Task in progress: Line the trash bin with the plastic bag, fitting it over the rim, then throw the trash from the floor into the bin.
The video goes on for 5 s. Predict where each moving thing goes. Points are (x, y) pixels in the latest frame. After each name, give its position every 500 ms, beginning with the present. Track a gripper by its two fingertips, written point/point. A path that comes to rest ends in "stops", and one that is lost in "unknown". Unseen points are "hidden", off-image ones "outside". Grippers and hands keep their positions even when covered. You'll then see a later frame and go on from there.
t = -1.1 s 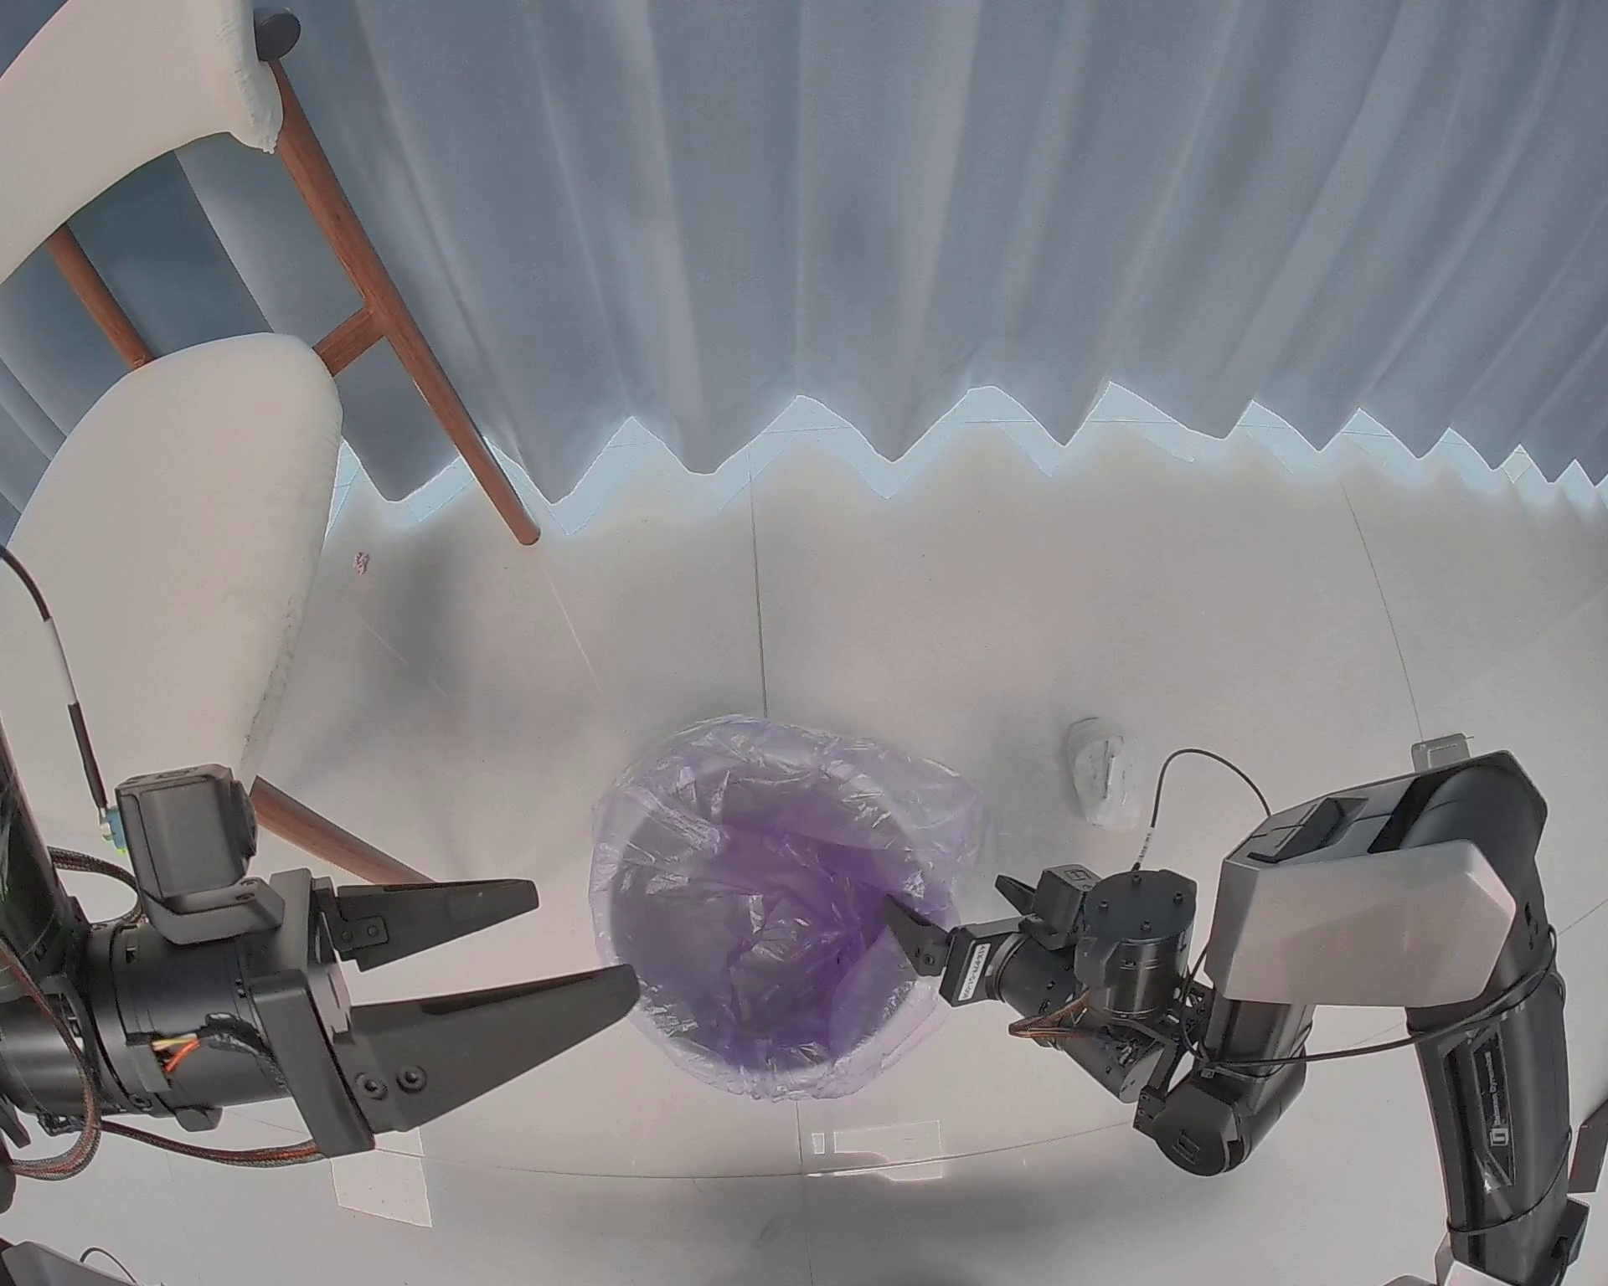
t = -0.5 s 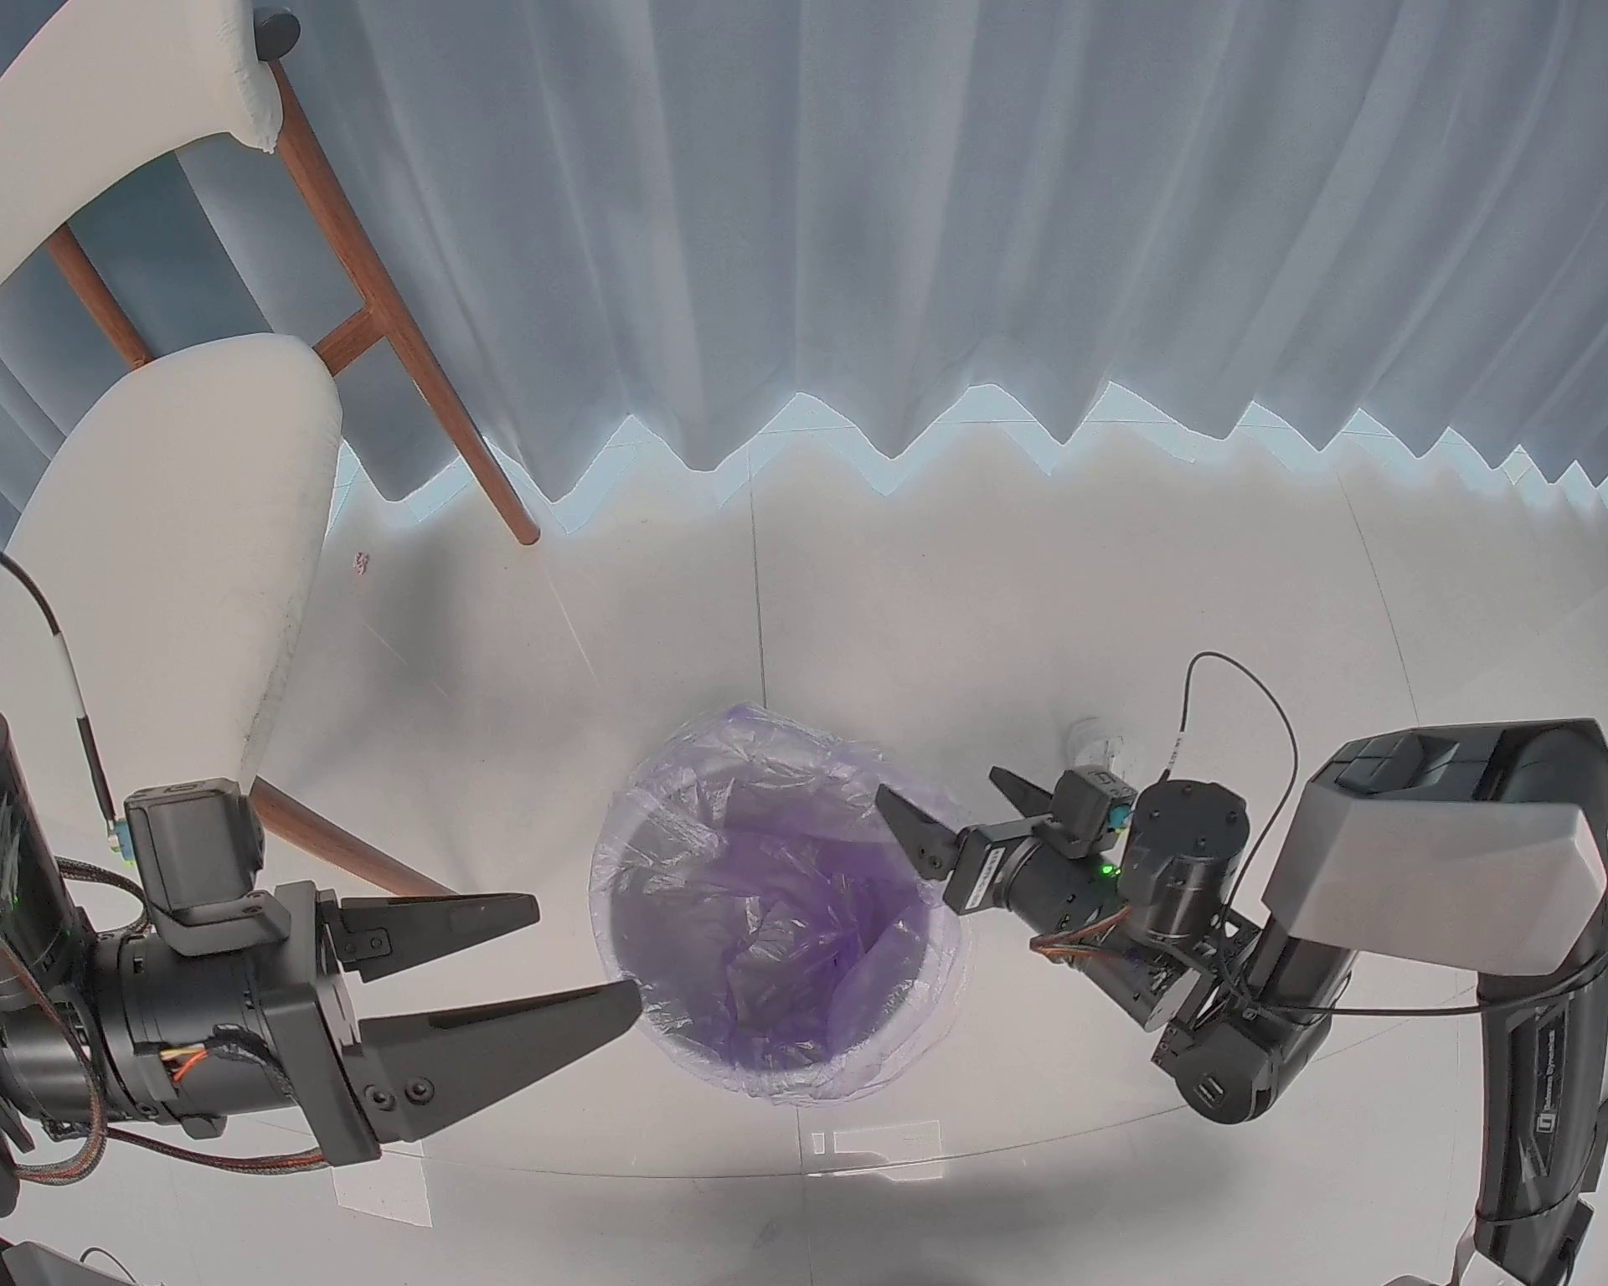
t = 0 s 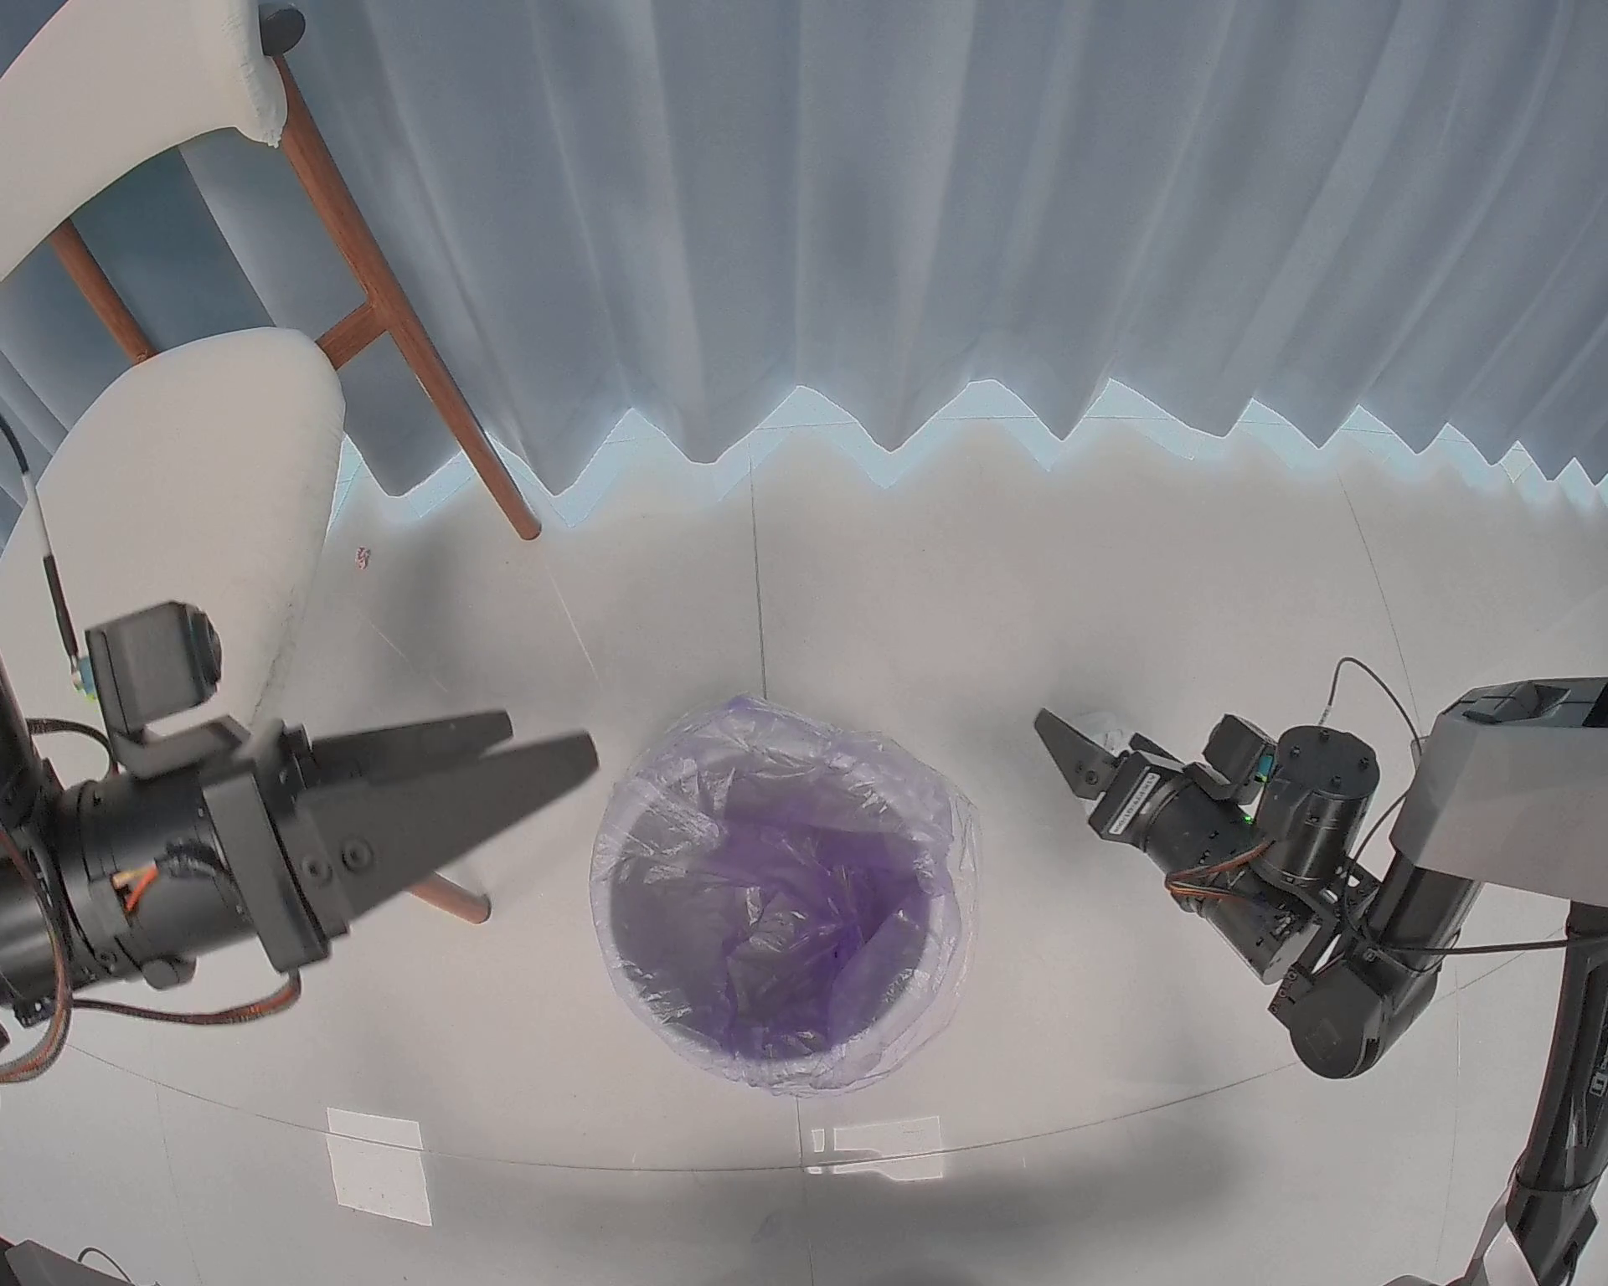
crumpled white trash: (1098, 764) (1094, 708) (1074, 689) (1041, 694) (1009, 700) (1005, 737) (1010, 782) (1013, 809) stops
robot's left gripper: (506, 719)/(581, 755) (461, 614)/(524, 609) (436, 606)/(492, 596) (381, 641)/(433, 637) (369, 643)/(418, 641) (337, 641)/(398, 657) (324, 577)/(379, 585) (284, 515)/(319, 485) (273, 509)/(307, 477) (277, 518)/(311, 489) (280, 521)/(316, 495)
robot's right gripper: (1049, 724)/(1138, 751) (1059, 778)/(1144, 805) (1054, 841)/(1144, 852) (1018, 882)/(1109, 885) (1028, 867)/(1118, 874) (1023, 855)/(1114, 855) (1009, 863)/(1100, 862) (990, 883)/(1082, 877) (978, 843)/(1070, 838) (976, 818)/(1065, 816) (1028, 815)/(1036, 815)

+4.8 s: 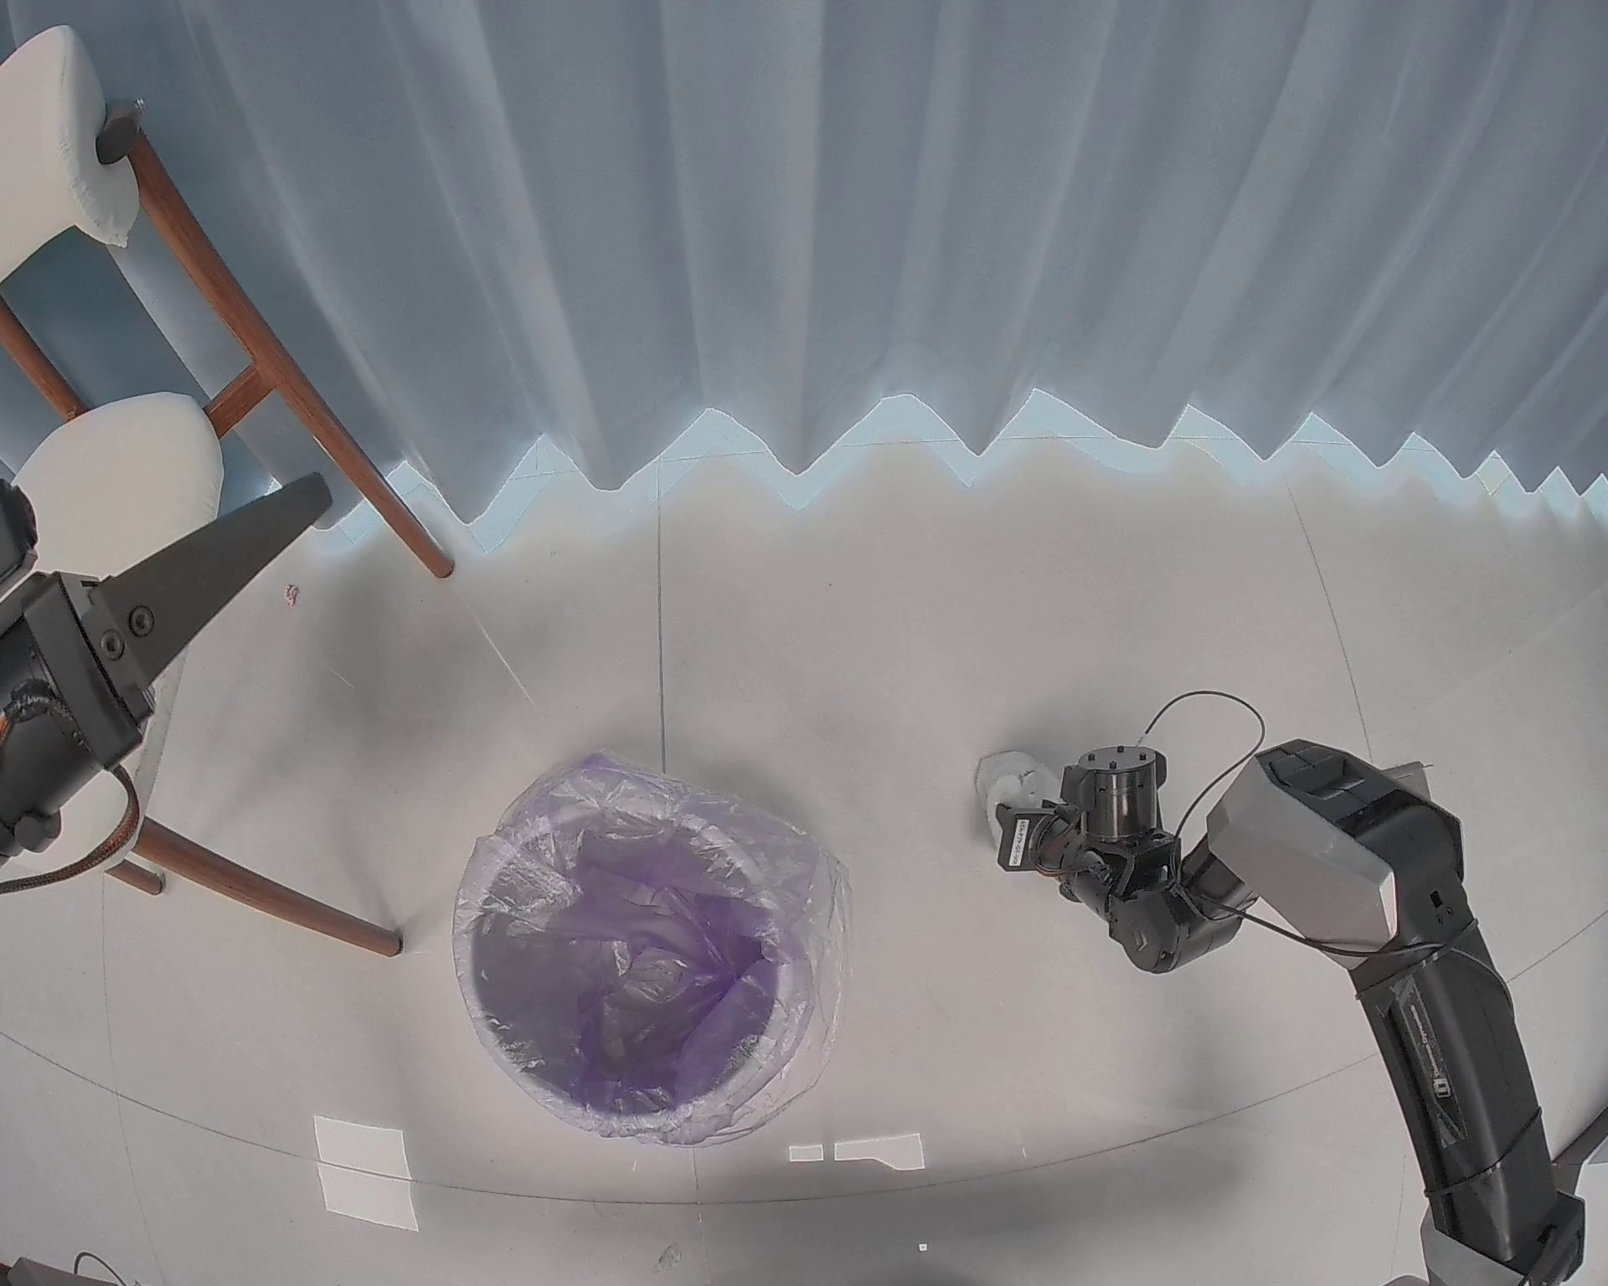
crumpled white trash: (1018, 804) (1030, 809) (994, 859) (958, 902) (922, 919) (921, 930) (898, 945) (869, 961) (857, 967) stops
robot's left gripper: (280, 521)/(316, 495) (280, 520)/(316, 493) (309, 541)/(340, 531) (361, 571)/(346, 521) (341, 565)/(295, 523) (334, 545)/(282, 500) (340, 565)/(290, 546) (347, 585)/(301, 581) (346, 586)/(304, 590) (225, 537)/(207, 554) (25, 732)/(27, 789)
robot's right gripper: (1006, 813)/(1044, 813) (1026, 816)/(1035, 817) (993, 809)/(1004, 811) (952, 934)/(962, 934) (924, 932)/(935, 931) (921, 943)/(932, 941) (935, 964)/(946, 963) (862, 991)/(980, 970) (868, 960)/(987, 942) (1174, 621)/(1265, 654) (1518, 725)/(1576, 732)

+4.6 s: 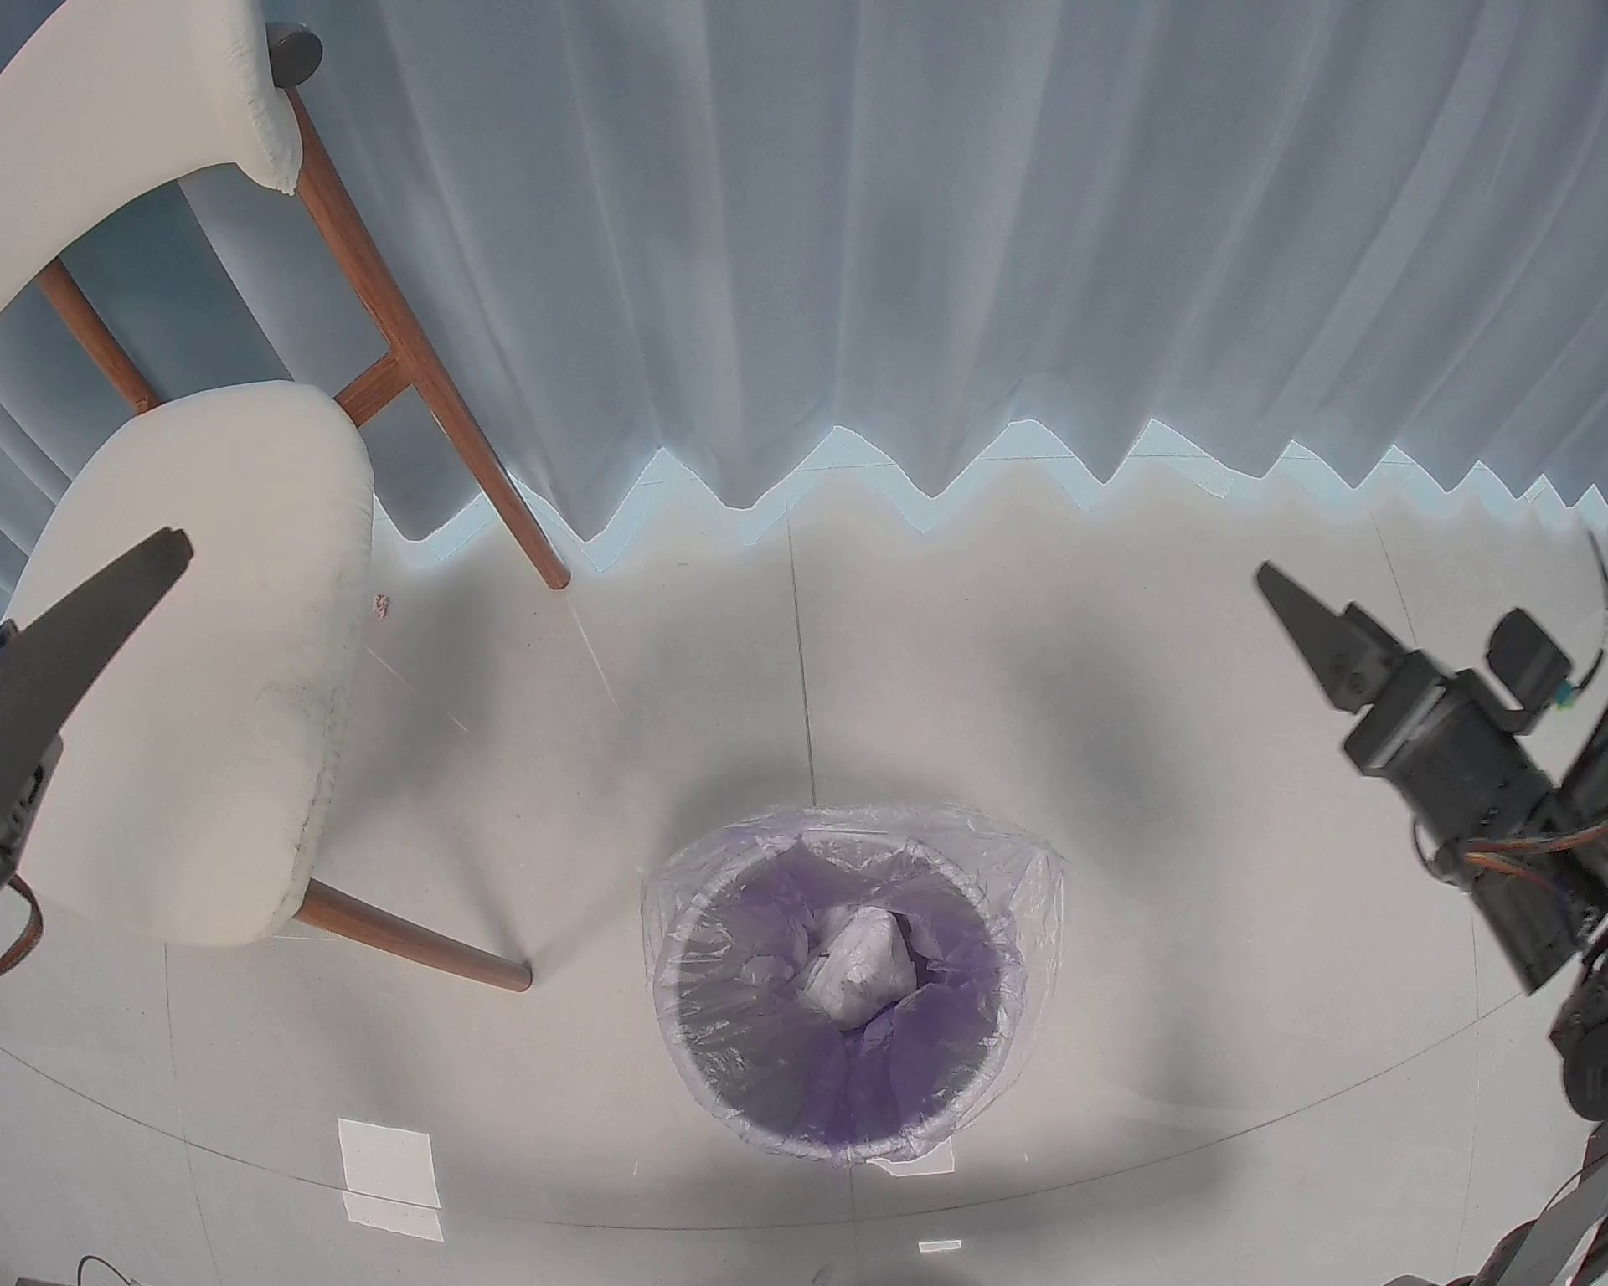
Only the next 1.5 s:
robot's left gripper: (178, 541)/(163, 555) (11, 800)/(31, 879) (63, 1059)/(171, 1101) (80, 1082)/(195, 1143)
robot's right gripper: (1273, 583)/(1353, 624) (1530, 812)/(1592, 799) (1508, 1070)/(1591, 1023) (1524, 1066)/(1606, 1019)

